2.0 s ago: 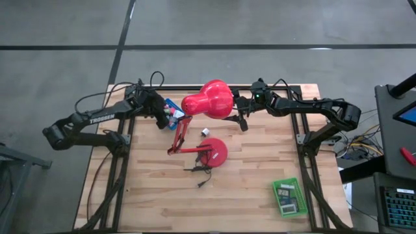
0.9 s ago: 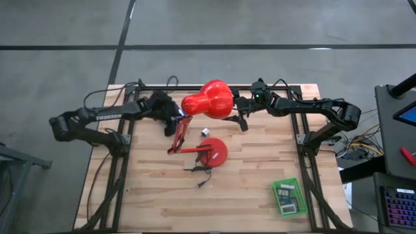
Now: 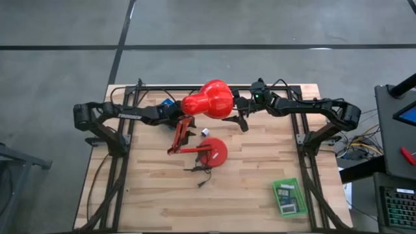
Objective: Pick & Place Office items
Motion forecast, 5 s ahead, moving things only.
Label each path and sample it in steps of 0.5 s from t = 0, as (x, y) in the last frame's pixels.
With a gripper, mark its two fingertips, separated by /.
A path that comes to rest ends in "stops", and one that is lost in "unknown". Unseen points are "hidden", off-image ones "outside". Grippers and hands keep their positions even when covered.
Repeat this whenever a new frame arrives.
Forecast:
small white bottle with black cap: (205, 133) (205, 133) (205, 133) (205, 133) (205, 133) (205, 133) (206, 129) (207, 123) (208, 117) stops
robot's left gripper: (195, 127)/(195, 135) (198, 126)/(197, 134) (195, 128)/(195, 135) (197, 130)/(197, 137) (199, 130)/(198, 136) (199, 135)/(199, 135) (202, 136)/(202, 136) (204, 124)/(204, 124) (205, 116)/(205, 116) (190, 107)/(190, 107) (178, 106)/(178, 106)
robot's right gripper: (221, 120)/(219, 111) (221, 120)/(219, 111) (221, 119)/(219, 110) (221, 120)/(220, 111) (221, 120)/(220, 111) (222, 121)/(220, 112) (222, 121)/(220, 112) (221, 121)/(220, 112) (223, 124)/(221, 116) (216, 126)/(214, 118) (209, 121)/(207, 113)

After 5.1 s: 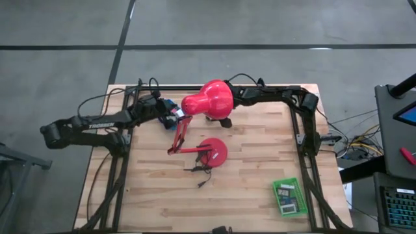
robot's left gripper: (177, 105)/(177, 105) (174, 101)/(174, 103) (174, 101)/(175, 103) (174, 97)/(176, 100) (174, 97)/(176, 101) (174, 98)/(176, 101) (175, 99)/(177, 103) stops

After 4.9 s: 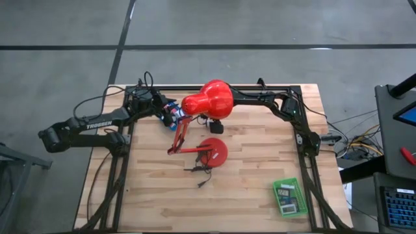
small white bottle with black cap: (209, 119) (209, 119) hidden hidden hidden hidden (192, 93) (188, 93) stops
robot's left gripper: (176, 101)/(178, 104) (176, 101)/(178, 104) (176, 101)/(178, 104) (176, 100)/(178, 104) (176, 100)/(178, 103) (175, 96)/(177, 101) (172, 91)/(175, 101) (177, 90)/(179, 100) (184, 88)/(186, 100) stops
robot's right gripper: (211, 128)/(210, 120) (210, 125)/(210, 122) (209, 125)/(209, 122) (200, 121)/(200, 117) (198, 104)/(198, 100) (190, 101)/(189, 97) (192, 99)/(191, 95) (189, 98)/(188, 93) stops

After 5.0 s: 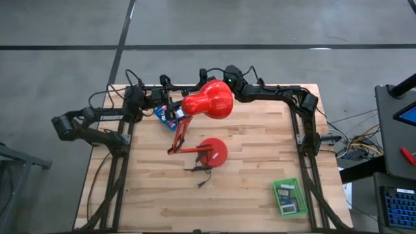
robot's right gripper: (188, 97)/(187, 92) (188, 97)/(186, 93) (188, 97)/(186, 93) (188, 97)/(186, 92) (188, 98)/(187, 93) (188, 98)/(187, 93) (188, 98)/(186, 93) (188, 103)/(185, 88) (193, 104)/(191, 92) (211, 103)/(211, 89) (237, 120)/(237, 105)

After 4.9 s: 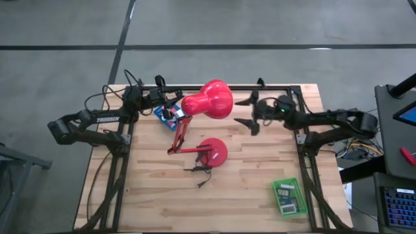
small white bottle with black cap: (178, 94) (178, 94) (179, 94) (178, 98) (174, 105) (169, 109) (170, 112) stops
robot's left gripper: (183, 90)/(184, 95) (183, 89)/(184, 95) (183, 89)/(184, 95) (184, 95)/(186, 100) (177, 103)/(178, 107) (172, 108)/(174, 112) (173, 110)/(176, 114) (174, 113)/(176, 116) (173, 111)/(176, 117) (173, 108)/(177, 115) (170, 105)/(172, 114)
robot's right gripper: (233, 118)/(233, 104) (251, 126)/(252, 112) (256, 131)/(255, 116) (260, 132)/(259, 117) stops

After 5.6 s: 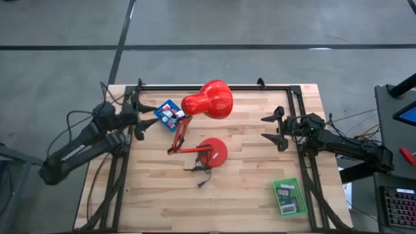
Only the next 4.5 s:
robot's left gripper: (158, 109)/(160, 119) (154, 111)/(155, 119) (155, 125)/(151, 136) (162, 128)/(160, 139) (162, 144)/(159, 155) (164, 144)/(161, 155) (165, 134)/(164, 145) stops

